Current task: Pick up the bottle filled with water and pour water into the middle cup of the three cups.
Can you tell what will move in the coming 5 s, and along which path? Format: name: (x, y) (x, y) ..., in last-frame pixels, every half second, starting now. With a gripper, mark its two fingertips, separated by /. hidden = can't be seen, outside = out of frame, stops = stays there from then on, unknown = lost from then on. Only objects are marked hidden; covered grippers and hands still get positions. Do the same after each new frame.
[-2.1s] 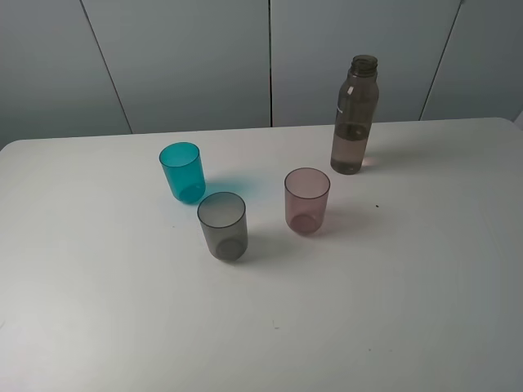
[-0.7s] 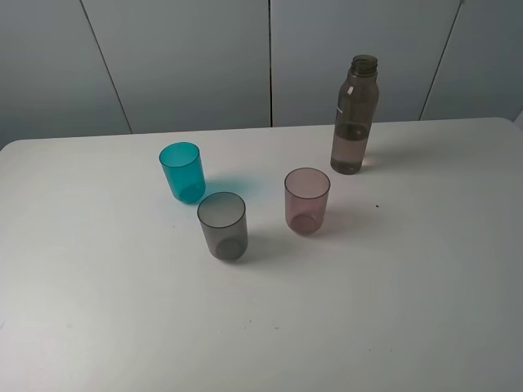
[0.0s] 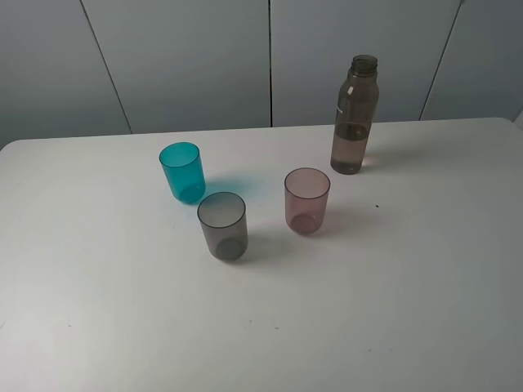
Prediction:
black robot gripper: outside outside outside outside outside (392, 70)/(424, 70) (367, 106)/(404, 104) (357, 131)/(394, 130) (343, 132)/(384, 131) (331, 131)/(373, 129) (322, 133)/(366, 131)

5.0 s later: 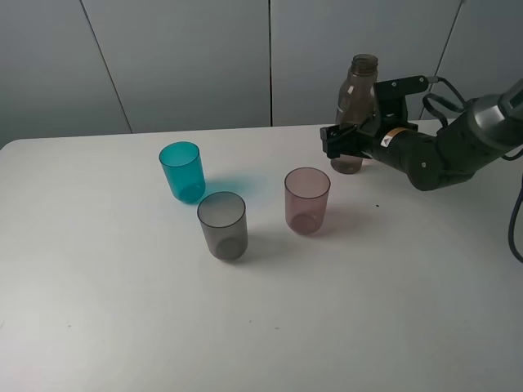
smoky translucent bottle: (355, 116) (355, 116) (355, 116) (355, 116) (355, 116) (353, 116) (335, 101) (305, 74) (276, 51) (260, 79) (257, 95)
black robot gripper: (321, 133)/(365, 131) (318, 130)/(364, 127) (318, 122)/(364, 120) (317, 126)/(364, 124) (315, 124)/(364, 122) (322, 119)/(364, 119) (309, 106)/(345, 102) (278, 85)/(312, 72) (249, 68)/(280, 46) (241, 100)/(262, 66) (238, 116)/(254, 80)

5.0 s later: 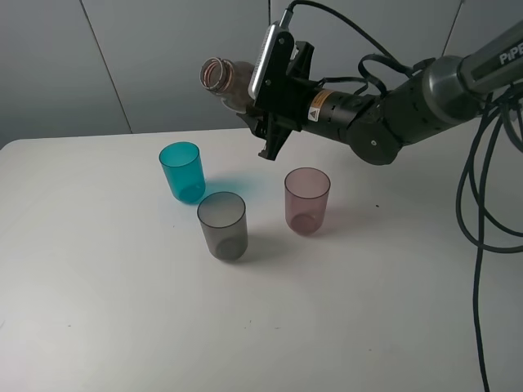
smoky translucent bottle: (257, 95) (249, 102) (243, 112) (247, 113) (251, 123) (256, 125) (253, 127) (248, 131) (245, 131) stops
black robot gripper: (239, 115)/(255, 80) (230, 123)/(243, 84) (229, 132)/(230, 87) (234, 133)/(230, 87) (242, 145)/(231, 101) (251, 145)/(237, 101) (253, 145)/(230, 103) (254, 142)/(225, 105) (256, 137)/(222, 108) (257, 134)/(221, 108) (257, 130)/(220, 108)

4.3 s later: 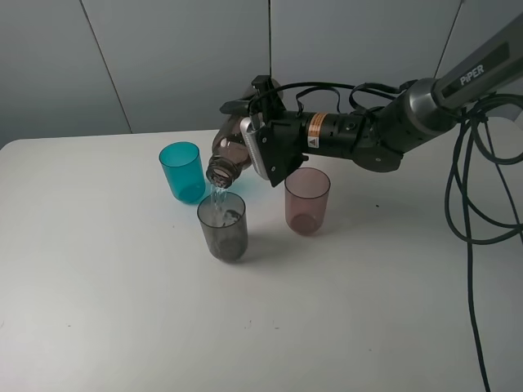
smoky translucent bottle: (244, 131) (244, 129) (243, 127) (242, 125) (240, 120) (237, 116) (240, 112) (265, 106) (323, 94) (380, 82) (383, 102)
black robot gripper: (257, 136)/(221, 109) (257, 132)/(220, 108) (257, 128)/(219, 107) (257, 124)/(218, 106) (255, 117)/(214, 102) (251, 112)/(209, 99) (240, 120)/(213, 91) (247, 126)/(246, 83) (299, 108)/(318, 86) (351, 89)/(389, 88) (355, 107)/(393, 107)

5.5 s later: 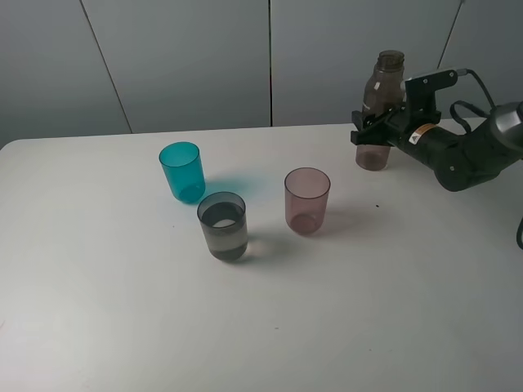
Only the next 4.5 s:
black robot gripper: (353, 117)/(391, 115) (351, 118)/(393, 116) (352, 129)/(399, 127) outside outside outside outside outside outside outside

